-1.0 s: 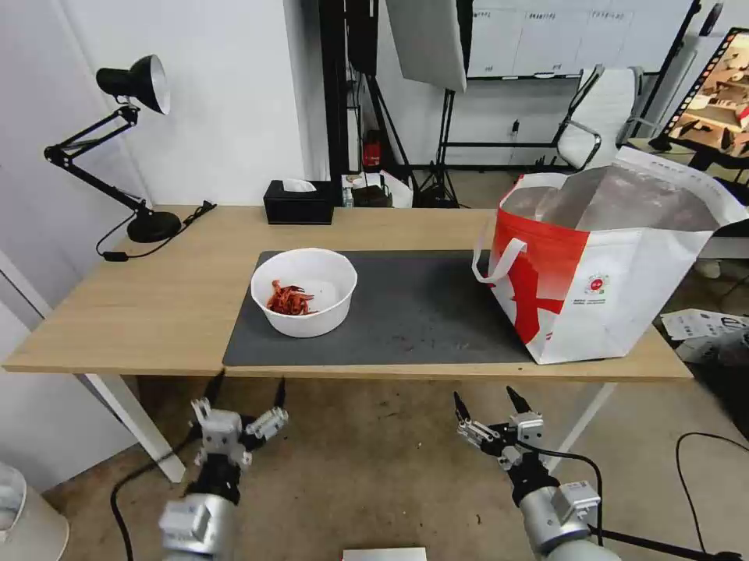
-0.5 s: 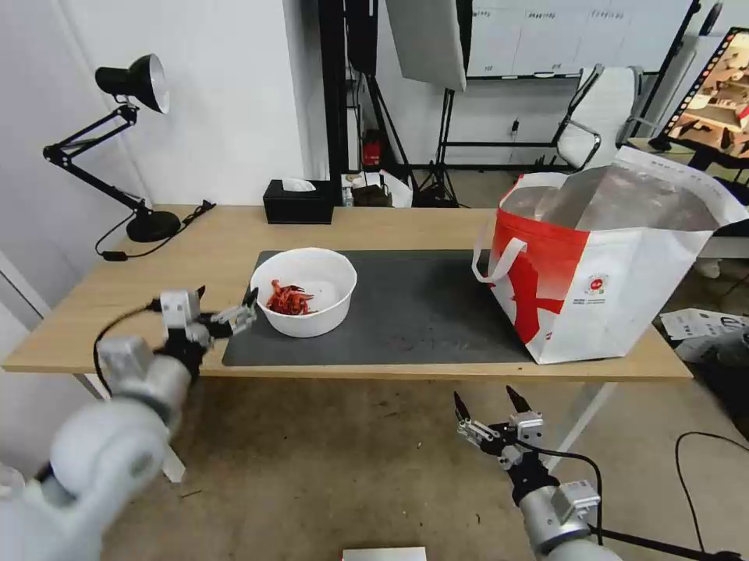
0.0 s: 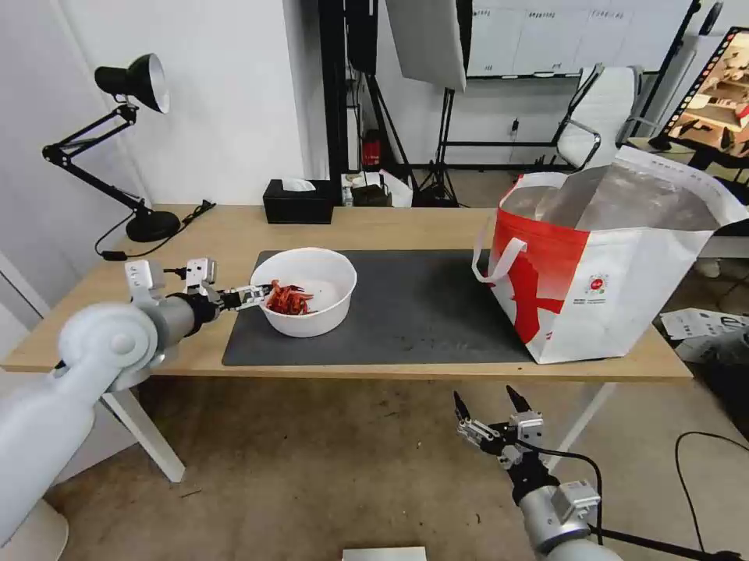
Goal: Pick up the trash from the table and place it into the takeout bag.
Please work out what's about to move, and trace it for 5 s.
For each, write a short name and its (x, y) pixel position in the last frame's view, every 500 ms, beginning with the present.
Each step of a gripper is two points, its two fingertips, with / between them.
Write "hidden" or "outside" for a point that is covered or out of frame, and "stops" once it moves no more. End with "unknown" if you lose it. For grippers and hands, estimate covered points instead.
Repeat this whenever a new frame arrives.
white bowl with red shell scraps: (304, 292) (304, 292) (303, 295) (301, 297) (301, 298) (308, 246) (366, 181) (474, 155) (591, 138) (591, 165) (609, 214)
robot's left gripper: (228, 291)/(272, 285) (236, 292)/(277, 282) (245, 295)/(274, 285) (255, 288)/(263, 286) (257, 286)/(257, 286) (258, 240)/(258, 240) (302, 155)/(303, 155) (433, 91)/(434, 91) (533, 107)/(533, 107) (543, 126)/(543, 126) (555, 181)/(555, 181)

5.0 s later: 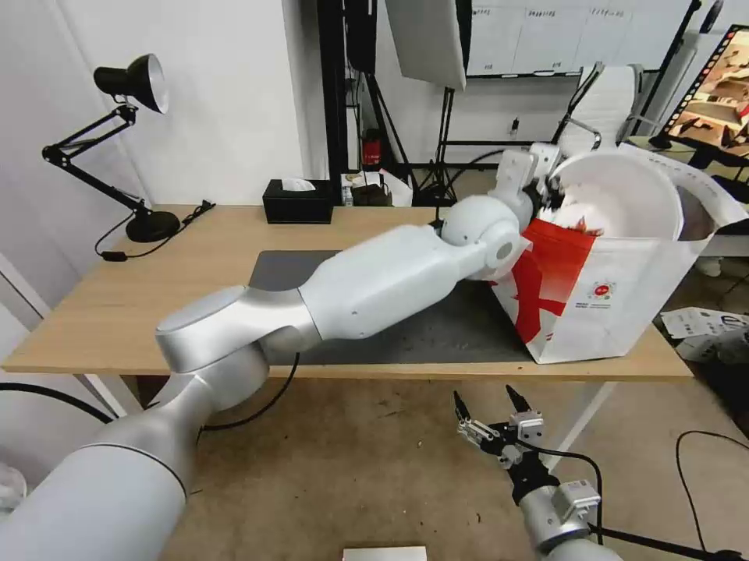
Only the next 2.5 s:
robot's left gripper: (555, 181)/(555, 181) (554, 196)/(574, 202) (481, 167)/(533, 181) (288, 203)/(344, 215) (204, 279)/(267, 288) (196, 363)/(258, 366)

